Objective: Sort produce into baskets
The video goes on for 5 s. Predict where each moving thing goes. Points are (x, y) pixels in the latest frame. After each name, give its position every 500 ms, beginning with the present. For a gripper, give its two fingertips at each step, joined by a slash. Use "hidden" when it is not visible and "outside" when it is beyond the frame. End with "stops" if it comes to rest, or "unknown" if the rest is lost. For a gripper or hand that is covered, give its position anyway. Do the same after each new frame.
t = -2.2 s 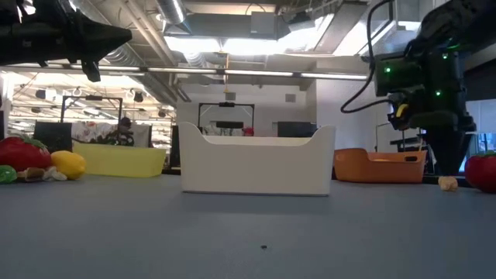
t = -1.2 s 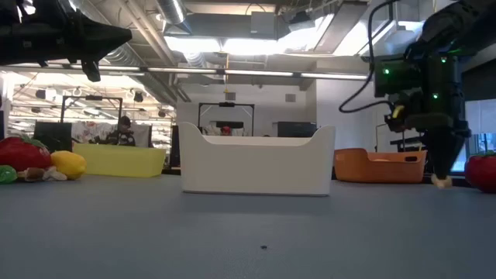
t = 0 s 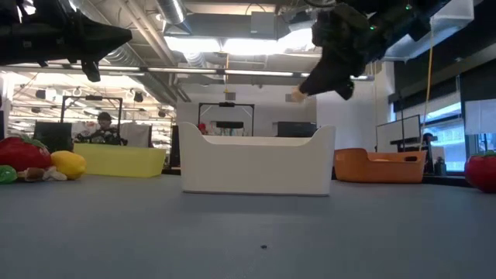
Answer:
robot's left gripper: (130, 33)/(130, 32) (130, 33)/(130, 32) (130, 34)/(130, 33) (134, 42)/(131, 26) (161, 51)/(165, 36) (197, 72)/(205, 64) (211, 108)/(219, 104) (207, 141)/(215, 139) (205, 162)/(212, 161) (209, 169)/(217, 168) (211, 172)/(215, 172)
robot's right gripper: (300, 91)/(300, 93) (290, 102)/(292, 110) (295, 87)/(296, 101) (296, 83)/(297, 92) (297, 86)/(298, 94) (297, 85)/(298, 94) (301, 96)/(302, 99) (306, 114)/(309, 113) (308, 117)/(312, 116) stops

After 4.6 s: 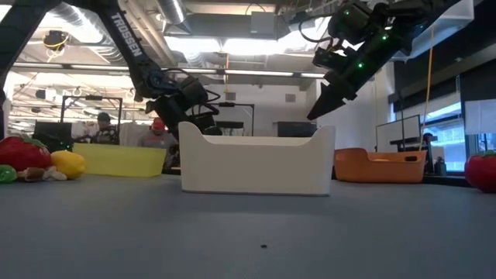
small red toy produce: hidden hidden hidden hidden hidden hidden hidden hidden hidden (231, 120) (246, 108)
robot's left gripper: (209, 169)/(217, 168) (212, 172)/(214, 172) (215, 165)/(215, 165) (210, 160)/(215, 160) (209, 158)/(216, 158) (214, 162)/(220, 164) (212, 172)/(217, 175) (212, 174)/(212, 174) (214, 157)/(214, 157) (230, 116)/(231, 116) (243, 105)/(243, 104)

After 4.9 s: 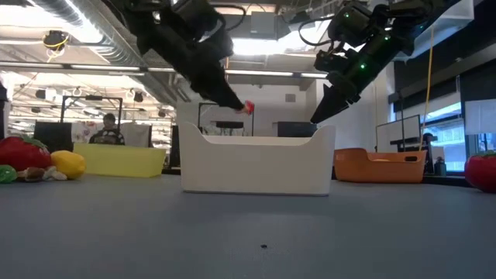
robot's left gripper: (242, 107)/(242, 106) (243, 105)/(242, 102) (232, 115)/(236, 115) (231, 139)/(237, 139) (236, 166)/(241, 166) (233, 174)/(236, 176) (234, 173)/(235, 173) (240, 136)/(241, 136) (252, 119)/(252, 117) (254, 116)/(252, 111) (246, 109)/(248, 104)
robot's right gripper: (312, 121)/(316, 121) (312, 121)/(316, 121) (312, 121)/(316, 121) (312, 121)/(316, 121) (312, 121)/(316, 121) (318, 130)/(321, 130) stops

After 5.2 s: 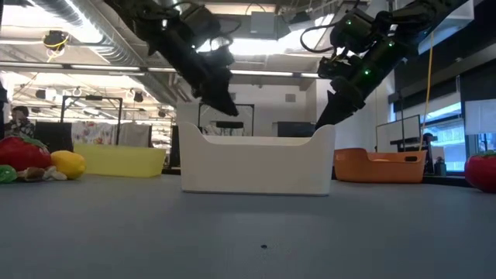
pale green toy vegetable: hidden hidden hidden hidden hidden hidden hidden (244, 111) (241, 91) (234, 97) (236, 99)
robot's left gripper: (233, 114)/(237, 115) (225, 147)/(232, 147) (227, 159)/(236, 157) (229, 171)/(238, 169) (233, 171)/(238, 170) (232, 172)/(233, 172) (235, 146)/(235, 146) (247, 97)/(246, 97) (237, 86)/(236, 85) (229, 94)/(229, 93) (235, 98)/(232, 87)

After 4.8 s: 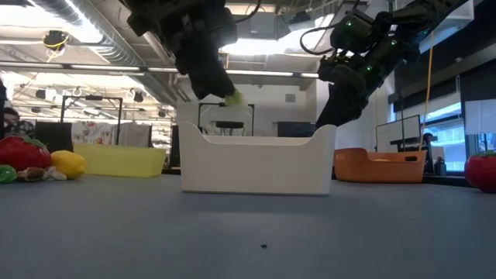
robot's left gripper: (233, 96)/(231, 89) (230, 102)/(228, 90) (230, 108)/(229, 100) (231, 109)/(233, 103) (236, 113)/(240, 109) (253, 131)/(259, 128) (246, 135)/(255, 130) (238, 140)/(246, 137) (223, 133)/(230, 130) (216, 138)/(223, 135) (216, 138)/(223, 135)
robot's right gripper: (317, 126)/(320, 132) (317, 126)/(320, 132) (315, 126)/(319, 131) (295, 119)/(301, 123) (285, 135)/(292, 136) (278, 144)/(284, 146) (272, 137)/(278, 141) (258, 139)/(265, 142) (248, 143)/(255, 145) (254, 153)/(258, 153) (260, 162)/(260, 159)

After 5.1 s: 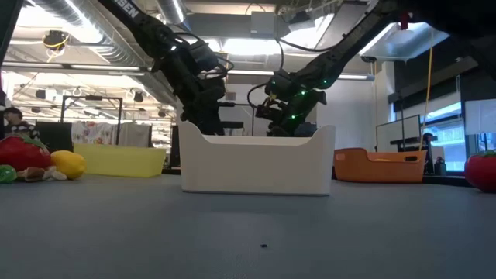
robot's left gripper: (216, 138)/(223, 135) (216, 138)/(223, 136) (216, 138)/(223, 136) (216, 138)/(223, 136) (216, 138)/(223, 136) (219, 140)/(227, 137) (217, 157)/(228, 155) (217, 157)/(229, 154) (218, 160)/(232, 155) (225, 168)/(239, 164) (229, 167)/(235, 167)
robot's right gripper: (261, 162)/(262, 160) (280, 156)/(281, 155) (271, 146)/(274, 145) (266, 144)/(277, 150) (251, 149)/(265, 152) (240, 152)/(253, 155) (241, 153)/(253, 155) (242, 153)/(253, 154) (241, 153)/(253, 154) (241, 156)/(253, 157) (249, 154)/(259, 154)

